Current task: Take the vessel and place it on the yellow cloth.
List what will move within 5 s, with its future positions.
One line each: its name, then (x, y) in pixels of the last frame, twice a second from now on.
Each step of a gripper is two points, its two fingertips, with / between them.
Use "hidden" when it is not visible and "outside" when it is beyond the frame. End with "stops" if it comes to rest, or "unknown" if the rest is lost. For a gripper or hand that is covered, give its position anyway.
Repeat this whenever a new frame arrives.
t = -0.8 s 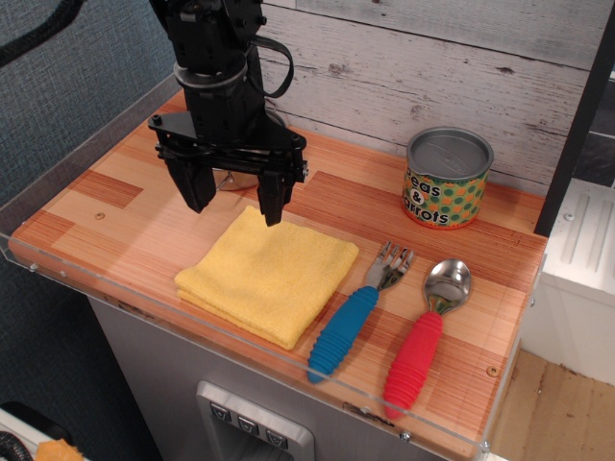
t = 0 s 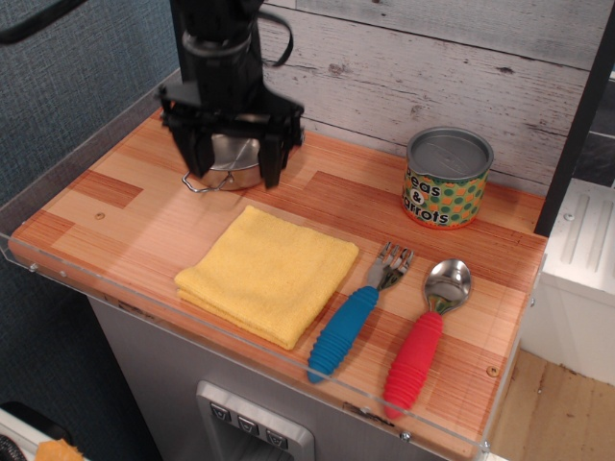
small steel pot: (233, 147) (233, 147) (233, 147) (231, 147) (225, 144) (210, 138) (199, 145) (217, 186) (251, 220) (268, 241) (269, 255)
black robot gripper: (200, 178)/(270, 188) (221, 142)/(284, 154) (239, 151)/(297, 163) (252, 161)/(287, 171) (256, 163)/(276, 172) (247, 154)/(263, 162) (240, 160)/(257, 168) (263, 204)/(279, 212) (299, 240)/(315, 250) (315, 267)/(331, 275) (314, 283)/(331, 292)

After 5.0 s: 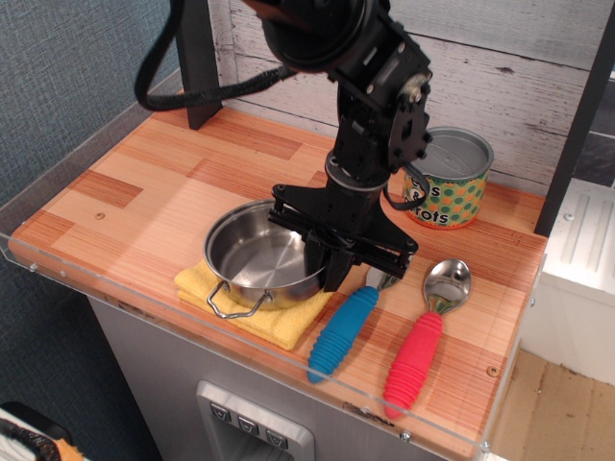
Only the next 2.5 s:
black robot gripper: (314, 283)/(331, 292) (294, 260)/(333, 272) (274, 236)/(336, 252) (227, 205)/(298, 218) (161, 168)/(233, 175) (109, 139)/(182, 141)

